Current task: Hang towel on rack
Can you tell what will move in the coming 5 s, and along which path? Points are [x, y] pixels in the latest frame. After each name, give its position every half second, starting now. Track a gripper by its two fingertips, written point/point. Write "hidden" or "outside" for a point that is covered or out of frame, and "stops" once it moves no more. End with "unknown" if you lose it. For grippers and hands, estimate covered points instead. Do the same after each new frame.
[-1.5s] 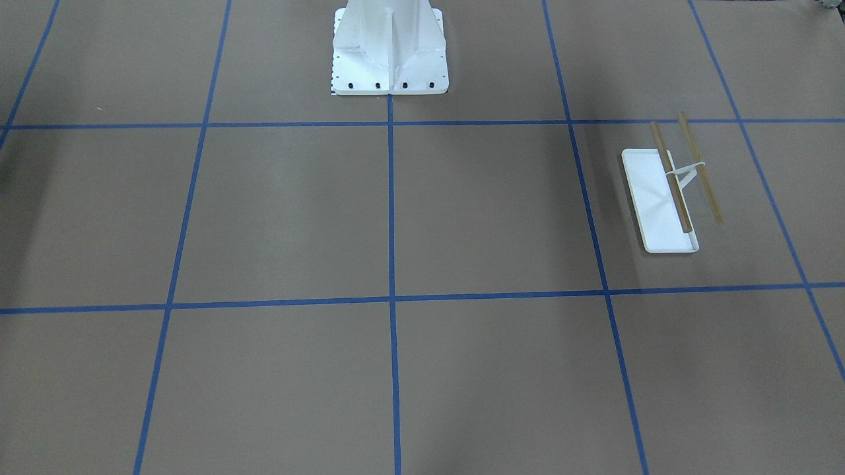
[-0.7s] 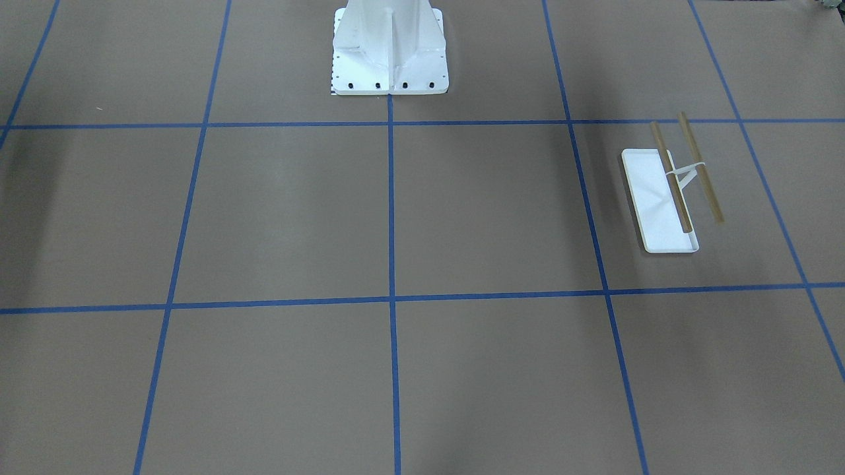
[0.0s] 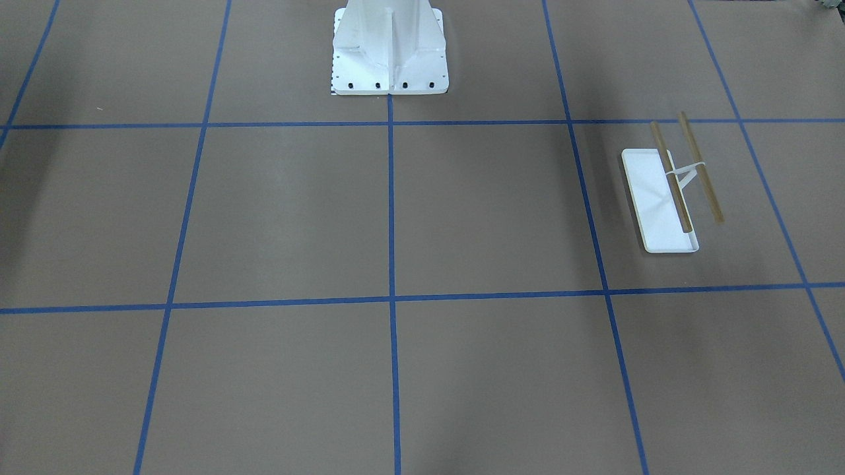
robot's left gripper: outside outside outside outside outside outside outside outside outside outside outside/[813, 167]

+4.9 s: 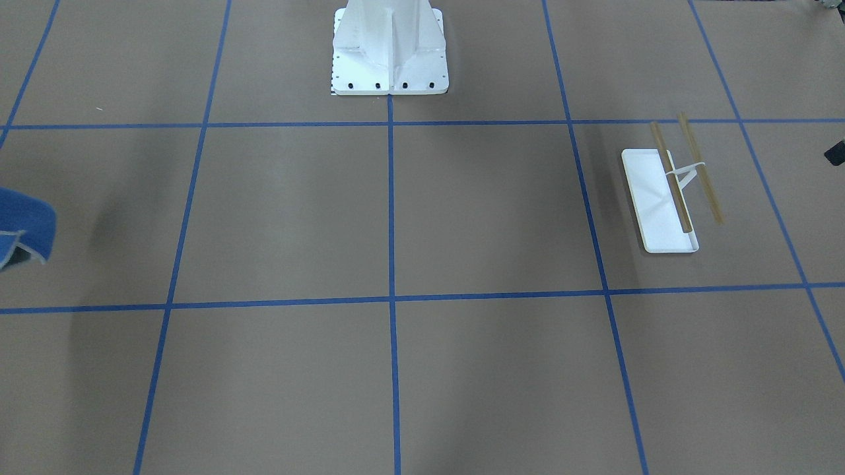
blue towel: [11, 224] [121, 204] [231, 183] [293, 179] [340, 181] [381, 181] [408, 175] [416, 171] [410, 168] [405, 162] [405, 150]
robot's left gripper: outside/[829, 162] [769, 176]/[735, 177] [676, 182]/[642, 176] [590, 191]/[559, 180] [492, 180]/[473, 167] [464, 177]/[447, 163] [449, 173]/[438, 152] [452, 181]/[452, 164] [457, 185]/[484, 187] [441, 171]/[472, 183] [427, 159]/[456, 174]
robot's right gripper: outside [67, 148]/[67, 148] [191, 117]/[191, 117] [272, 118]/[272, 118] [319, 124]/[319, 124] [356, 123]/[356, 123] [391, 123]/[391, 123] [405, 89]/[405, 89] [395, 89]/[395, 88] [397, 91]/[397, 91] [400, 84]/[400, 83]

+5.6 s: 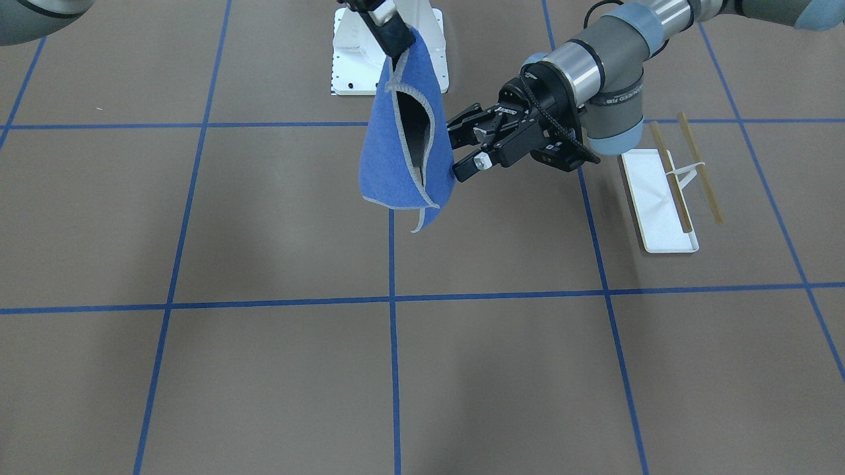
blue towel: [405, 135] [403, 148] [400, 162] [441, 171] [529, 177] [618, 182] [675, 180] [685, 169] [694, 159] [702, 158] [688, 162]
robot's left gripper: [426, 158]/[456, 173] [428, 166]/[438, 171] [437, 175]/[438, 175] [451, 192]/[451, 191] [540, 215]/[540, 214] [655, 190]/[655, 189] [712, 160]/[712, 159] [740, 140]/[740, 139] [754, 149]/[753, 148] [759, 154]/[758, 153] [778, 162]/[762, 150]
robot's right gripper: [400, 51]/[400, 51] [399, 51]/[399, 51] [378, 48]/[378, 48] [359, 71]/[335, 62] [257, 123]/[229, 107] [193, 162]/[168, 143] [183, 176]/[157, 154] [181, 179]/[155, 157] [182, 180]/[156, 158] [176, 188]/[150, 165] [167, 196]/[140, 172]

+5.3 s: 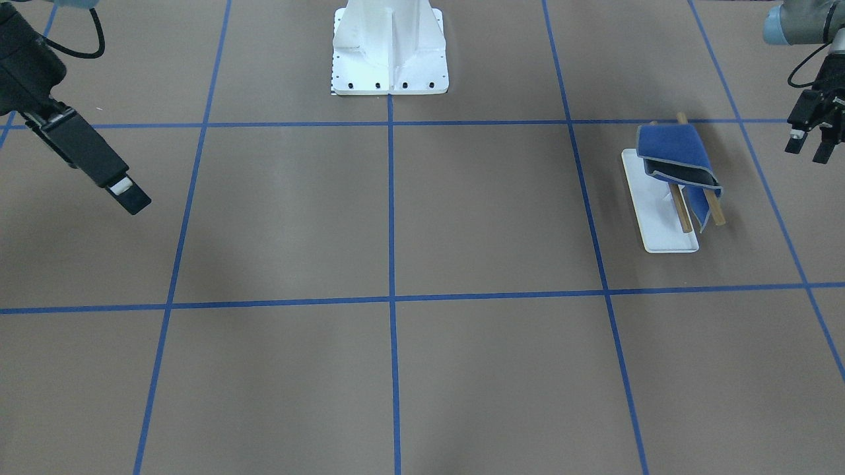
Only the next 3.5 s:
robot's left gripper: [816, 165]/[790, 155] outside/[831, 173] outside outside outside outside outside outside
robot's right gripper: [142, 208]/[113, 184] [74, 226]/[35, 208] [13, 224]/outside outside outside outside outside outside

